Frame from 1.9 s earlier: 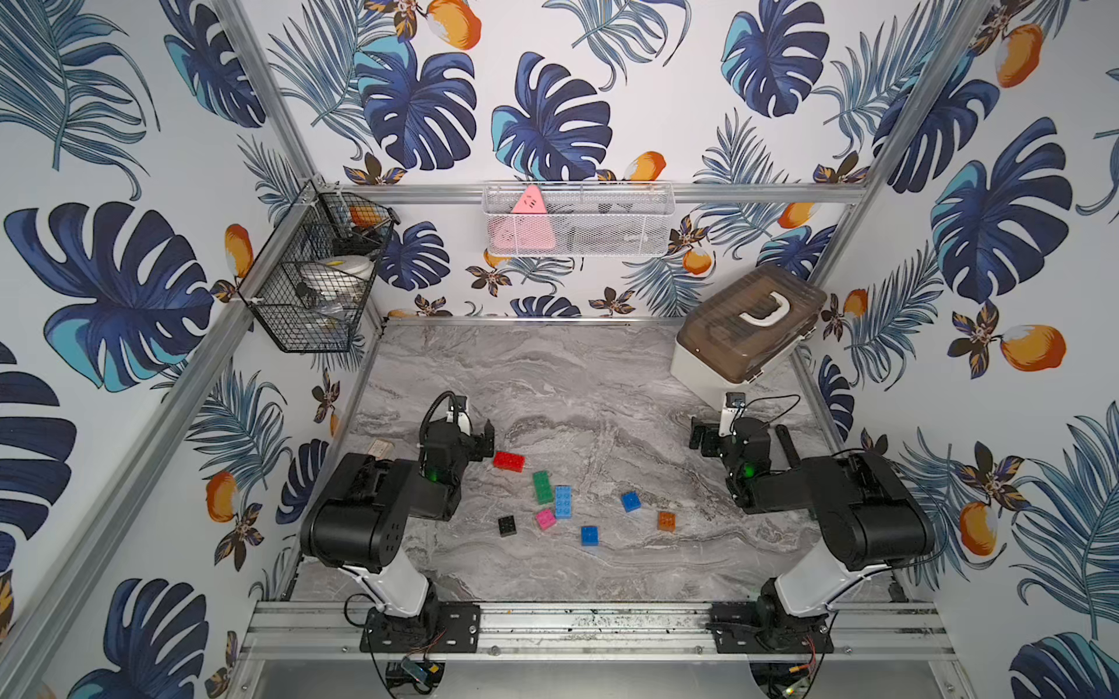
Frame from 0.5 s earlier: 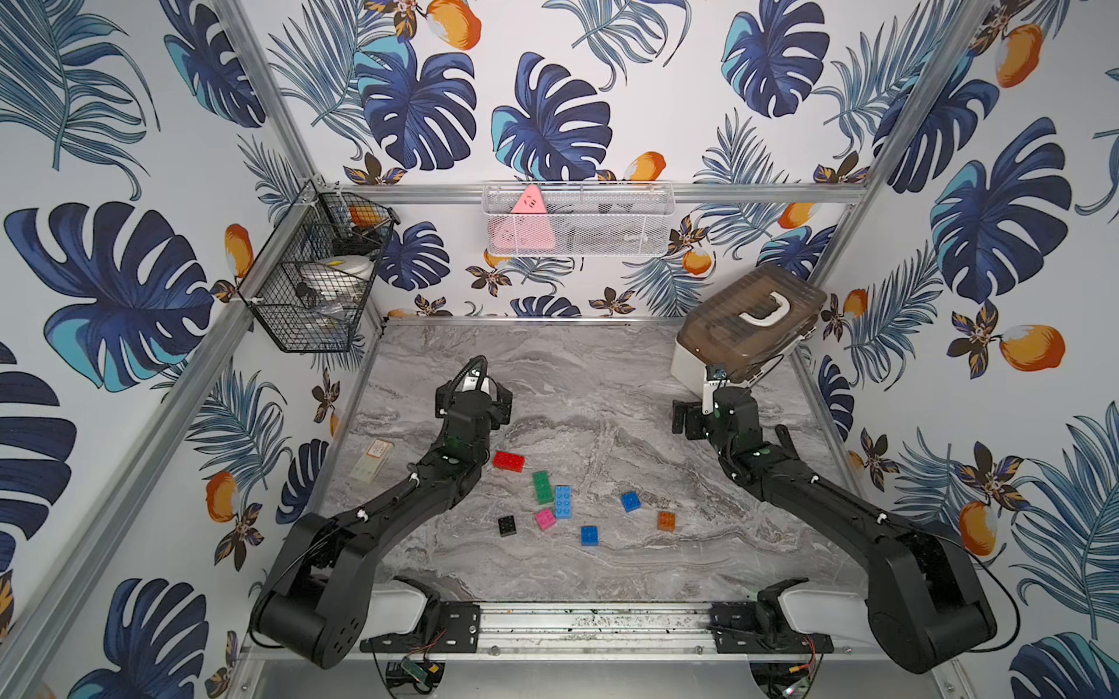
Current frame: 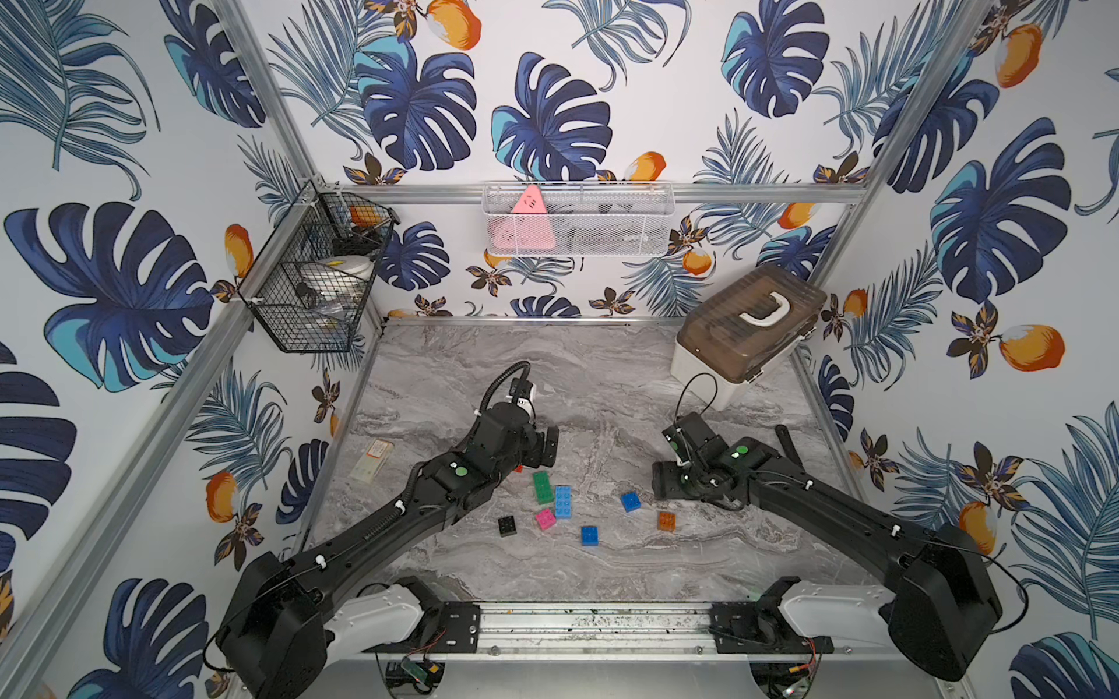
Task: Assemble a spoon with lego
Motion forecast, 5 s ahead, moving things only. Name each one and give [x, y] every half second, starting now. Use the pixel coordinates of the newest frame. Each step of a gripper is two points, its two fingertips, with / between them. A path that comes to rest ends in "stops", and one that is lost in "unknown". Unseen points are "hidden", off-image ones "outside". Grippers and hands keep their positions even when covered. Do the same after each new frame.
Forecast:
small orange brick: [666, 521] hidden hidden [666, 521] [664, 508] [662, 496] [661, 486] hidden hidden hidden hidden
robot's left gripper: [511, 419]/[556, 430] [534, 454]/[577, 466] [543, 461]/[586, 473] [542, 465]/[584, 478] [545, 470]/[587, 483] [551, 469]/[593, 482] [552, 467]/[594, 481] [546, 475]/[588, 487] [537, 485]/[579, 496] stops
robot's right gripper: [655, 486]/[691, 486] [661, 522]/[691, 524] [654, 520]/[678, 520] [657, 516]/[671, 516] [657, 496]/[671, 497] [655, 482]/[669, 483] [652, 473]/[676, 474] [635, 480]/[660, 477] [620, 503]/[644, 497] stops

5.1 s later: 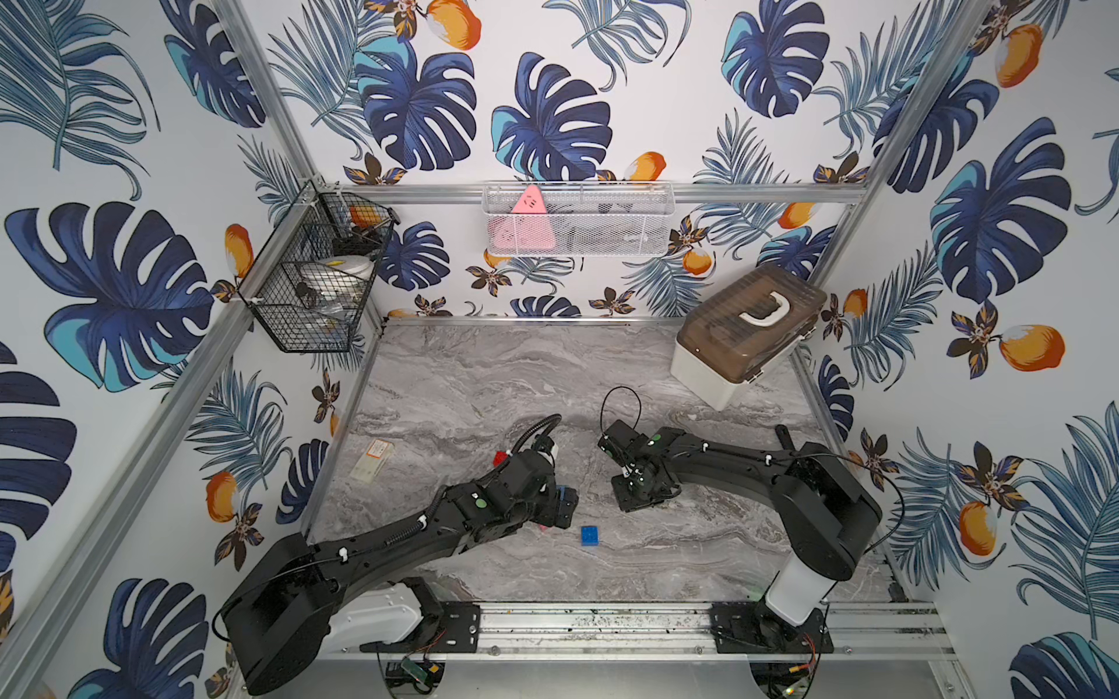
robot's left gripper: [536, 489]/[577, 501] [539, 490]/[580, 502] [542, 491]/[583, 503] [542, 491]/[583, 503] [542, 490]/[583, 503] [541, 489]/[582, 501] [538, 489]/[579, 501] [518, 500]/[560, 509] [499, 510]/[543, 516] stops
robot's right gripper: [626, 504]/[640, 500] [636, 484]/[651, 483] [654, 481]/[669, 481] [656, 483]/[670, 484] [657, 486]/[671, 487] [652, 479]/[671, 479] [643, 481]/[667, 480] [601, 527]/[629, 524] [579, 534]/[607, 530] stops

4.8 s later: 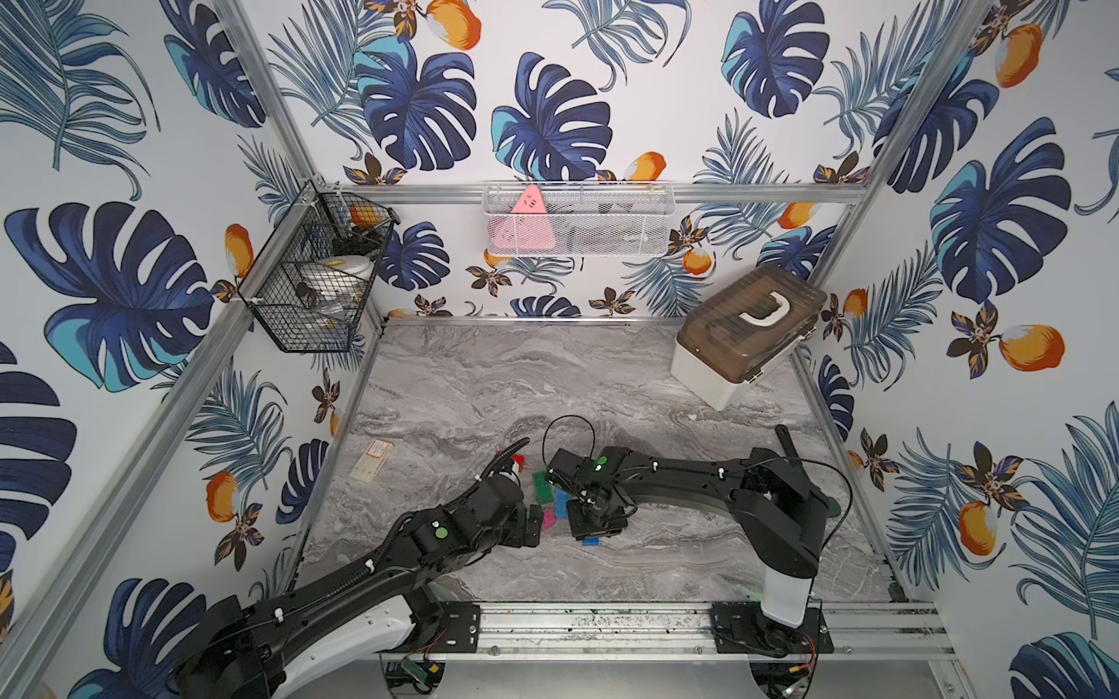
small blue brick: [591, 535] [594, 528] [645, 479] [659, 477] stops
robot's left gripper: [499, 511]/[543, 517] [500, 512]/[544, 519] [525, 508]/[568, 520] [534, 507]/[576, 522] [539, 507]/[580, 522] [539, 507]/[580, 522] [539, 506]/[581, 521] [539, 504]/[581, 519] [538, 504]/[579, 519] [537, 504]/[579, 520] [528, 502]/[570, 512]
robot's right gripper: [581, 535]/[600, 532] [587, 524]/[602, 522] [637, 475]/[652, 475] [653, 469]/[667, 469] [658, 473]/[672, 473] [657, 474]/[672, 473] [657, 473]/[671, 473] [656, 476]/[670, 476] [650, 475]/[673, 475] [641, 483]/[665, 485] [642, 467]/[667, 467]

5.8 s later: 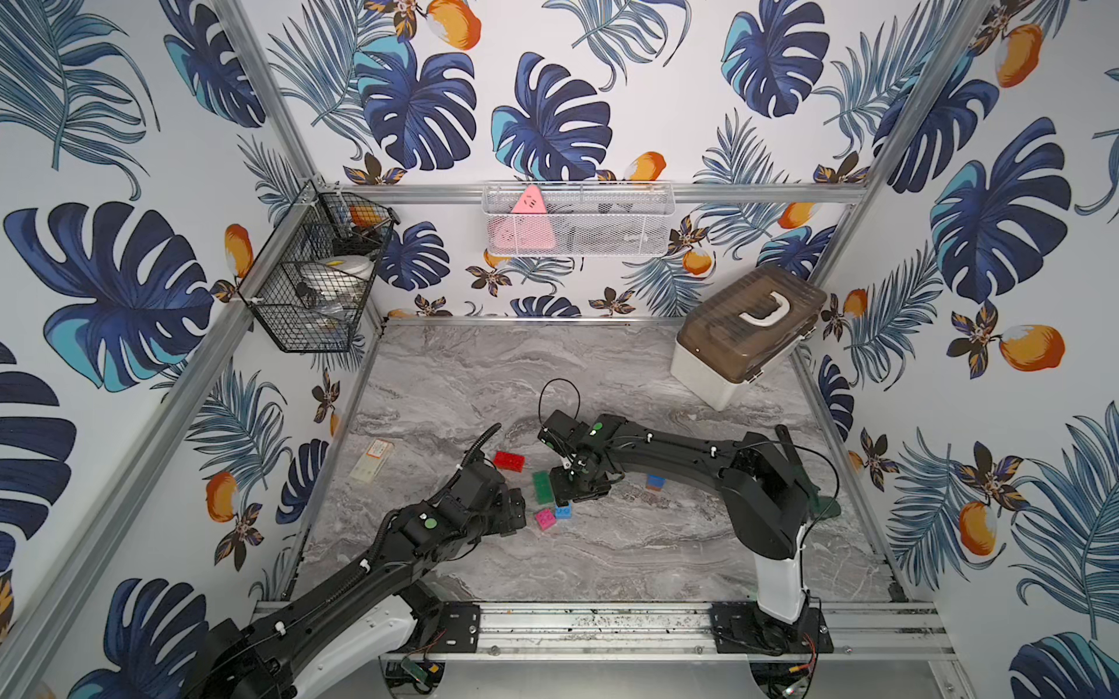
long light blue brick: [561, 502] [570, 500] [581, 495] [583, 494] [593, 479] hidden hidden hidden [661, 467] stops
robot's left gripper: [480, 511]/[524, 504] [479, 514]/[523, 506] [479, 515]/[523, 507] [479, 515]/[523, 507] [486, 513]/[529, 506] [512, 503]/[555, 501] [532, 495]/[574, 496] stops
robot's right gripper: [557, 502]/[582, 496] [566, 505]/[591, 498] [568, 495]/[589, 486] [575, 494]/[589, 486] [588, 473]/[600, 464] [644, 462]/[653, 451] [656, 471]/[662, 458] stops

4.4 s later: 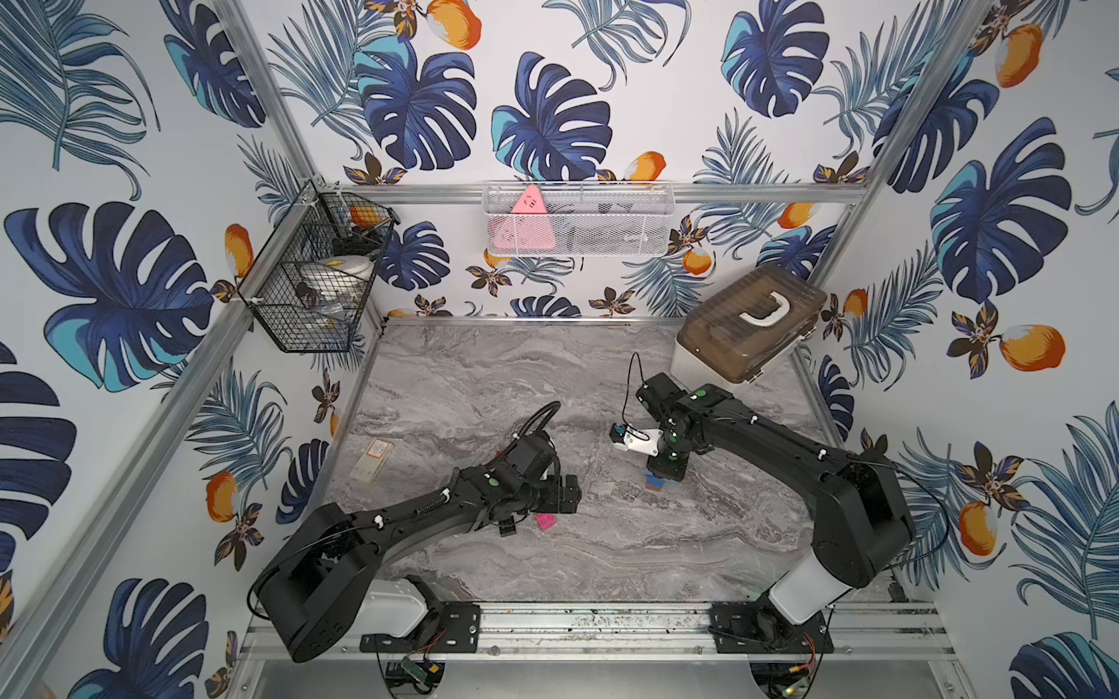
robot's right gripper: [657, 475]/[661, 461] [655, 473]/[658, 460] [654, 475]/[657, 461] [655, 473]/[658, 459] [657, 477]/[660, 463] [654, 477]/[657, 464] [654, 478]/[660, 455] [661, 484]/[668, 455] [667, 478]/[676, 449] [669, 473]/[682, 443] [659, 439]/[686, 417]

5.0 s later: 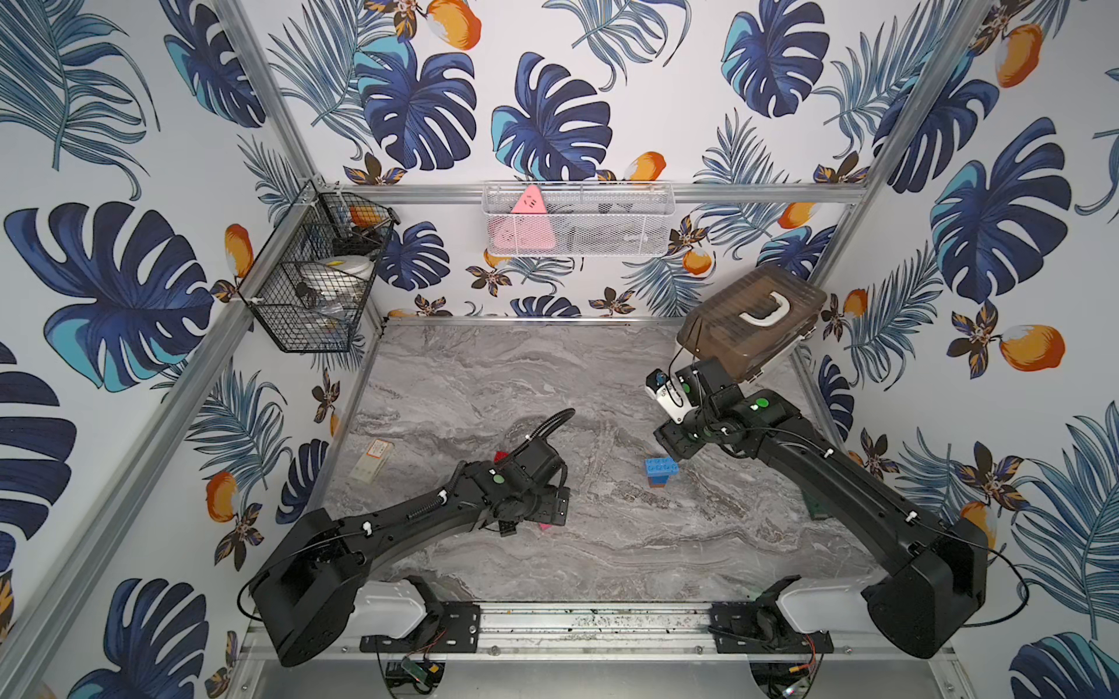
small pink brick: [546, 519] [546, 519] hidden hidden hidden hidden [586, 461] [586, 459] [590, 461] stops
robot's left gripper: [519, 500]/[564, 508] [523, 503]/[564, 511] [518, 516]/[551, 524] [532, 520]/[549, 524] [550, 503]/[565, 510] [592, 456]/[603, 465] [576, 436]/[591, 446] [587, 438]/[603, 446] [581, 454]/[592, 460] [599, 467]/[618, 470] [580, 455]/[602, 460]
robot's right gripper: [659, 439]/[686, 417] [650, 429]/[681, 417] [650, 435]/[681, 424] [655, 437]/[686, 426] [668, 449]/[697, 452] [680, 453]/[704, 474] [684, 442]/[701, 462] stops

